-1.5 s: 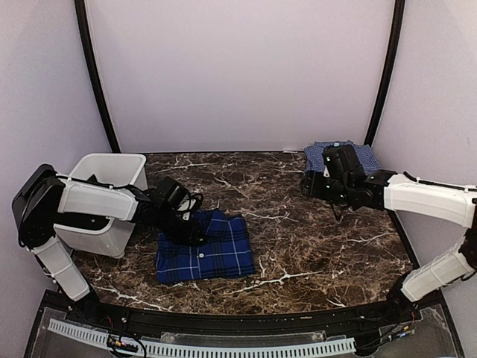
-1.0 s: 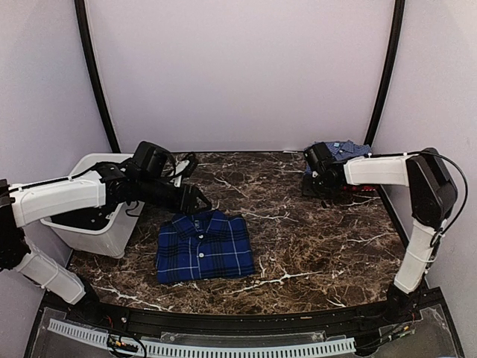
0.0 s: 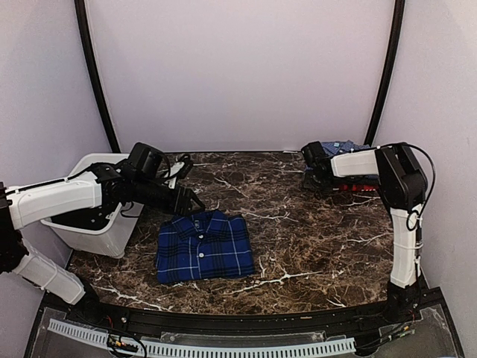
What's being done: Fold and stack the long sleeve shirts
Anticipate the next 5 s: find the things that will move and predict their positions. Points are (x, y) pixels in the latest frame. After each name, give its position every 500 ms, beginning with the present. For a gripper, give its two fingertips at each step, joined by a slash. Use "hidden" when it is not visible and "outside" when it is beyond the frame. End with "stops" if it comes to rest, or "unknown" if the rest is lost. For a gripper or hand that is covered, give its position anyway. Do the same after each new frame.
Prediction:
light blue checked shirt: (341, 160) (339, 163) (337, 167) (320, 185) (305, 197) stops
dark grey folded shirt: (341, 169) (339, 172) (337, 175) (320, 193) (305, 204) stops
red and black plaid shirt: (341, 176) (339, 179) (337, 182) (320, 200) (305, 211) stops
robot's left gripper: (192, 208)/(204, 208) (194, 210)/(205, 211) (196, 211)/(207, 211) (195, 223)/(205, 222) (188, 225)/(198, 223) (169, 226)/(182, 222) (153, 243)/(170, 238) (155, 253)/(172, 249) (160, 257)/(176, 253) (170, 257)/(172, 256) (170, 249)/(171, 248)
robot's right gripper: (314, 185)/(322, 186) (319, 185)/(320, 185) (324, 193)/(324, 193) (291, 218)/(291, 218) (271, 229)/(272, 229) (250, 225)/(264, 227) (237, 240)/(254, 238) (237, 250)/(254, 248) (229, 250)/(245, 247) (233, 250)/(240, 248) (234, 246)/(235, 246)

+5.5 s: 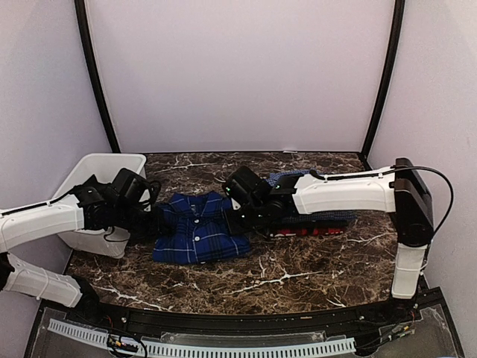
dark blue plaid shirt: (199, 229) (209, 198) (253, 176) (297, 176) (308, 186) (307, 189) stops
robot's left gripper: (170, 232)/(171, 231) (177, 201)/(178, 201) (226, 178)/(227, 177) (270, 177)/(271, 177) (278, 191)/(279, 190) (271, 196)/(274, 195) (263, 192)/(271, 189) (258, 190)/(265, 188) (247, 189)/(261, 185) (217, 181)/(242, 175) (189, 187)/(216, 181)
robot's right gripper: (229, 227)/(230, 227) (233, 196)/(234, 196) (283, 169)/(284, 169) (326, 170)/(327, 170) (340, 182)/(340, 182) (342, 187)/(352, 189) (344, 174)/(350, 175) (341, 203)/(348, 204) (329, 201)/(351, 205) (309, 224)/(336, 225) (295, 244)/(323, 245)

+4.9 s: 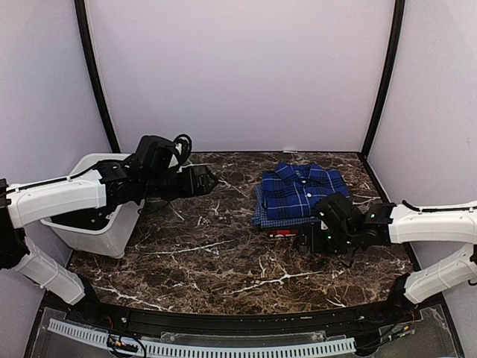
dark blue plaid shirt: (305, 191) (305, 191) (305, 190) (305, 188) (310, 172) (312, 158) (312, 151) stops
light blue checked shirt: (304, 198) (304, 198) (304, 198) (304, 196) (308, 181) (310, 167) (310, 160) stops
dark grey folded shirt: (304, 206) (304, 206) (304, 206) (304, 204) (309, 188) (312, 173) (312, 167) stops
red and black plaid shirt: (303, 213) (303, 213) (303, 213) (304, 210) (309, 194) (312, 179) (312, 173) stops
robot's left gripper: (190, 187)/(217, 181) (177, 188)/(204, 181) (173, 186)/(200, 180) (169, 185)/(196, 177) (168, 186)/(195, 178) (168, 186)/(195, 178) (169, 187)/(196, 180) (172, 190)/(199, 183) (173, 188)/(200, 181) (173, 189)/(200, 182) (168, 185)/(195, 179)
robot's right gripper: (295, 243)/(323, 245) (288, 247)/(317, 250) (274, 242)/(302, 245) (274, 226)/(301, 231) (281, 206)/(306, 211) (287, 187)/(310, 192) (285, 180)/(307, 185) (291, 183)/(314, 188) (285, 187)/(310, 190) (293, 175)/(318, 179) (314, 165)/(338, 167)

